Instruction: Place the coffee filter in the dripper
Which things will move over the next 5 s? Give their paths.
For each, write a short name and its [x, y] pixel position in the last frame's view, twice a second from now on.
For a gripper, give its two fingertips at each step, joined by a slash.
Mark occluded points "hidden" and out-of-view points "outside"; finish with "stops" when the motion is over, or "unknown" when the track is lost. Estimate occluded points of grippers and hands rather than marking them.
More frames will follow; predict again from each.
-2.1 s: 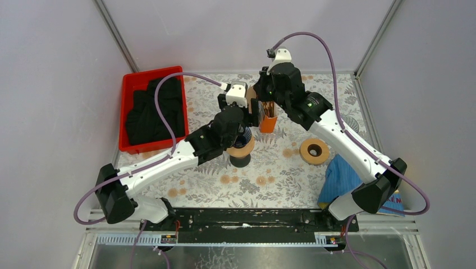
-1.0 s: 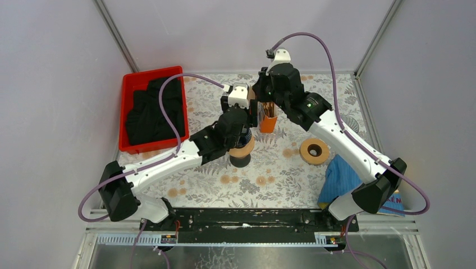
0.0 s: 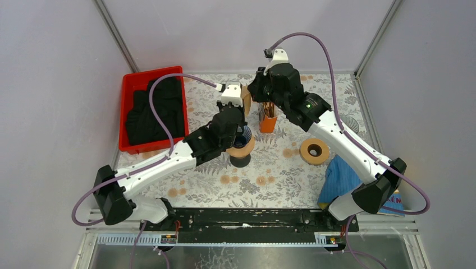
brown paper coffee filter: [246, 100] [240, 102] [239, 104] [243, 108] [244, 110] [243, 109] [244, 112] [242, 119] [240, 123] [240, 125] [237, 126]
robot's left gripper: [240, 104]/[240, 104] [236, 108]/[236, 108] [239, 110]/[239, 110] [240, 111]/[240, 111] [239, 111]/[239, 111] [241, 112]/[241, 112] [241, 113]/[241, 113] [237, 120]/[237, 120] [232, 127]/[232, 127] [227, 126]/[228, 126] [224, 128]/[226, 128]
robot's right gripper: [249, 87]/[249, 87] [244, 91]/[252, 89] [242, 105]/[255, 100] [240, 108]/[253, 103] [247, 107]/[256, 105] [243, 105]/[255, 103] [248, 107]/[253, 106] [247, 112]/[247, 112] [247, 121]/[247, 121] stops

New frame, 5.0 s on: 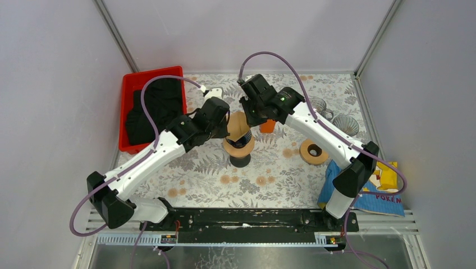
robot's left gripper: [224, 128]/[226, 128] [221, 128]/[224, 128] [219, 131]/[223, 131] [221, 134]/[226, 134] [222, 135]/[227, 135] [222, 136]/[228, 136] [221, 135]/[229, 135] [219, 135]/[230, 135] [217, 133]/[230, 133] [218, 136]/[230, 136] [219, 137]/[231, 136]
robot's right gripper: [248, 123]/[251, 122] [249, 127]/[255, 124] [250, 130]/[257, 126] [249, 132]/[258, 128] [248, 134]/[258, 129] [248, 135]/[257, 130] [246, 135]/[258, 129] [244, 131]/[259, 124] [244, 129]/[259, 122] [247, 134]/[261, 127] [246, 135]/[260, 128]

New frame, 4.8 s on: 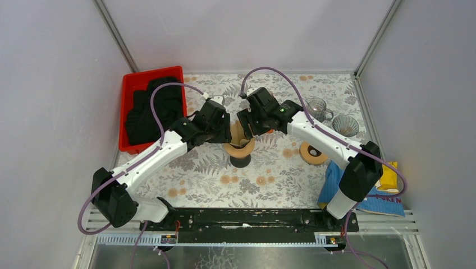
brown paper coffee filter: [238, 133] [238, 133] [239, 132] [239, 132] [239, 132] [239, 132] [239, 132] [238, 130] [231, 120] [222, 111] [221, 110]
dark dripper with wooden collar and black base: [239, 146] [239, 146] [239, 146] [239, 146] [239, 146] [239, 146] [239, 146] [239, 144] [232, 135] [224, 126] [223, 125]
robot's left gripper: [219, 137]/[230, 136] [219, 137]/[231, 136] [218, 135]/[232, 135] [216, 132]/[232, 131] [203, 122]/[225, 121] [183, 117]/[206, 116] [165, 117]/[189, 114] [162, 117]/[186, 113] [161, 117]/[184, 113] stops
robot's right gripper: [246, 134]/[260, 128] [245, 135]/[260, 127] [243, 133]/[259, 125] [241, 126]/[258, 117] [253, 142]/[270, 130] [255, 165]/[268, 150] [247, 163]/[257, 151] [242, 156]/[252, 144] [233, 146]/[243, 136] [223, 135]/[232, 126] [223, 135]/[234, 124]

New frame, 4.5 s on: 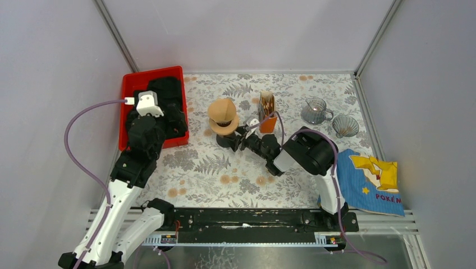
glass pitcher: [316, 111] [316, 111] [316, 111] [316, 111] [316, 111] [316, 111] [316, 111] [316, 111] [314, 111] [306, 119] [294, 130]
robot's right gripper: [224, 136]/[233, 127] [222, 134]/[233, 124] [235, 138]/[249, 127] [251, 127]/[268, 119] [280, 108]/[300, 103] [302, 108]/[322, 105] [302, 108]/[317, 106] [306, 109]/[309, 108] [308, 104]/[308, 104] [302, 107]/[302, 107] [288, 124]/[288, 124]

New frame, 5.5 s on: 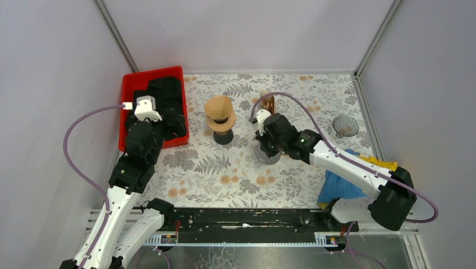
glass pitcher: [269, 151] [255, 165] stops
wooden ring holder: hidden [315, 151] [315, 151] [315, 151] [315, 151] [315, 151] [315, 151] [315, 151] [315, 151] [311, 147] [307, 143]
robot's right gripper: [263, 147]/[263, 147] [247, 164]/[247, 164] [246, 170]/[248, 168] [242, 168]/[250, 159] [251, 154]/[268, 141] [278, 143]/[299, 137] [295, 145]/[315, 147] [300, 147]/[315, 150] [301, 148]/[311, 150] [301, 149]/[311, 151] [293, 141]/[303, 141]

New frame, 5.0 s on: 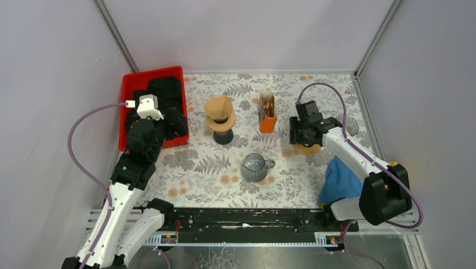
wooden ring holder: [306, 143] [290, 144] [277, 151] [264, 159] [255, 163] [254, 163] stops
robot's right gripper: [291, 141]/[302, 141] [275, 145]/[285, 142] [254, 159]/[262, 154] [244, 170]/[252, 163] [243, 170]/[251, 163] [241, 170]/[250, 163] [237, 170]/[247, 162] [239, 161]/[254, 149] [271, 139]/[292, 132] [314, 124]/[335, 128] [346, 119]/[362, 130]

